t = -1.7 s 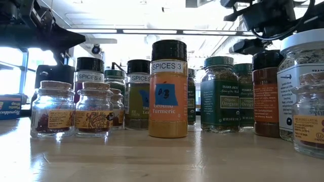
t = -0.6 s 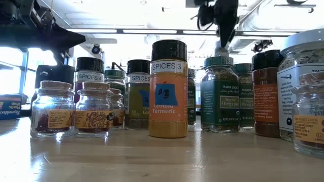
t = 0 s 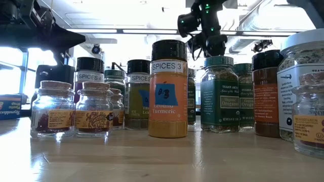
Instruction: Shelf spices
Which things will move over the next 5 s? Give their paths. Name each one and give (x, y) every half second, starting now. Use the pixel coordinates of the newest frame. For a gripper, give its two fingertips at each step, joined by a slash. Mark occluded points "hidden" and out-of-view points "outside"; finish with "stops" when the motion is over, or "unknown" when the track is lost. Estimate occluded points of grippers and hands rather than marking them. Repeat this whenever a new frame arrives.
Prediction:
robot's right gripper: (219, 72)/(217, 73) (220, 74)/(219, 75) (220, 74)/(219, 75) (220, 74)/(219, 74) (214, 64)/(216, 64) (217, 69)/(216, 71) (219, 85)/(219, 85) stops

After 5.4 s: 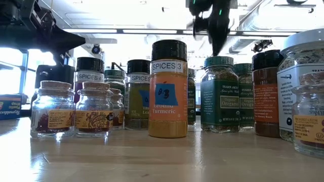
white-lidded seasoning jar: (309, 87) (309, 87) (309, 87) (308, 87) (306, 87) (305, 87) (314, 58) (284, 20) hidden hidden hidden
robot's right gripper: (215, 56)/(215, 56) outside outside (298, 5)/(307, 34) (320, 58)/(318, 77) (309, 61)/(300, 79) (300, 65)/(299, 75) outside (229, 39)/(228, 43) (224, 75)/(223, 76) (225, 81)/(224, 81)

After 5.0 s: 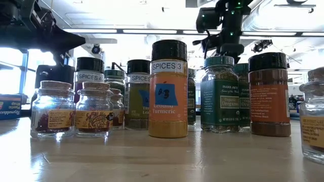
robot's right gripper: (225, 81)/(224, 81) (224, 81)/(223, 81) (223, 82)/(224, 81) (223, 80)/(224, 79) (224, 76)/(224, 76) (225, 76)/(224, 76) (230, 77)/(228, 75) (224, 70)/(223, 69) (230, 63)/(227, 65) (229, 67)/(229, 67) (222, 73)/(222, 73)

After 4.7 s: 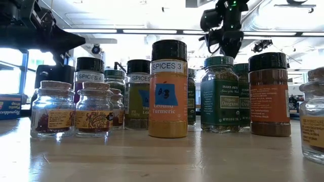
robot's right gripper: (228, 70)/(228, 70) (222, 74)/(222, 74) (216, 60)/(216, 60) (261, 55)/(261, 55) (260, 96)/(260, 96) (265, 71)/(265, 71) (269, 96)/(269, 96) (274, 107)/(274, 107) (297, 105)/(297, 105) (295, 101)/(295, 101) (320, 96)/(320, 96)

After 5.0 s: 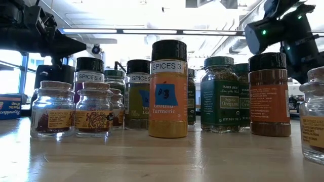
white-lidded seasoning jar: hidden hidden hidden hidden hidden (215, 113) (215, 113) (214, 114) hidden hidden (213, 94)
robot's left gripper: (88, 47)/(88, 47) (87, 45)/(87, 45) (87, 45)/(87, 45) (86, 44)/(86, 44) (77, 37)/(77, 37) stops
robot's right gripper: (320, 96)/(320, 96) outside (296, 104)/(296, 104) (253, 70)/(254, 71) (267, 82)/(252, 92) (254, 122)/(238, 122) (243, 125)/(227, 122) (234, 120)/(229, 121) (238, 102)/(236, 103) (233, 89)/(221, 92) (233, 116)/(211, 111)

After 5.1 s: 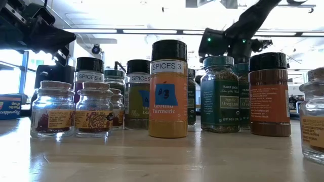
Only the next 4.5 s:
white-lidded seasoning jar: (213, 94) (210, 101) hidden (295, 98) (298, 112) (299, 115) (299, 115) (299, 115) (299, 115) hidden
robot's right gripper: (234, 120)/(212, 115) (226, 119)/(211, 116) (283, 79)/(267, 82) (316, 80)/(307, 80) outside/(321, 81) outside outside outside outside outside

